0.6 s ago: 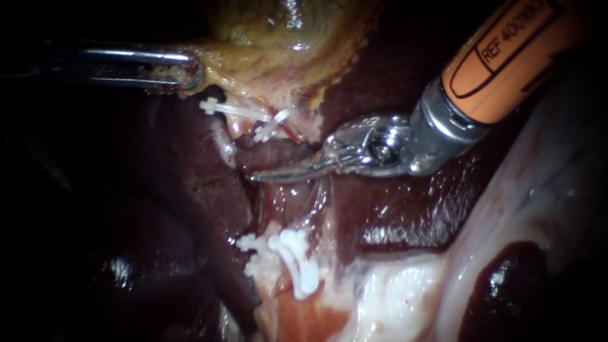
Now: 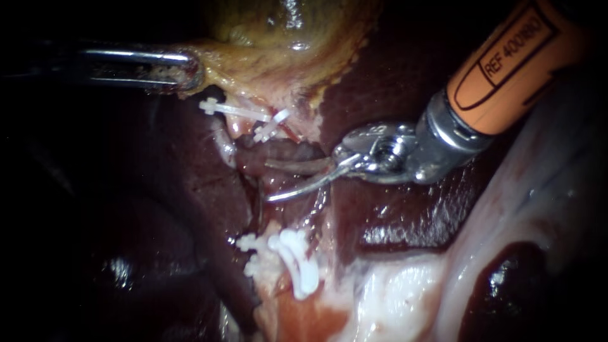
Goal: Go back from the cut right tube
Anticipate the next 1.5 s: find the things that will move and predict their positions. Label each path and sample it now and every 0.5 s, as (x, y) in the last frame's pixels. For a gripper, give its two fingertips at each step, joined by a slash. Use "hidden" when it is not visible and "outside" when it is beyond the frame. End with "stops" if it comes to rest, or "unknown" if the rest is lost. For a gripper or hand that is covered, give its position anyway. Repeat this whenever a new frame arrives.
yellow-green gallbladder: (283, 54) (283, 54) (287, 59) (293, 66)
left gripper: (201, 66)/(199, 85) (202, 66)/(200, 85) (216, 78)/(214, 96) (236, 94)/(233, 112)
right gripper: (264, 162)/(267, 199) (322, 164)/(326, 222) (373, 162)/(374, 218) (377, 161)/(379, 218)

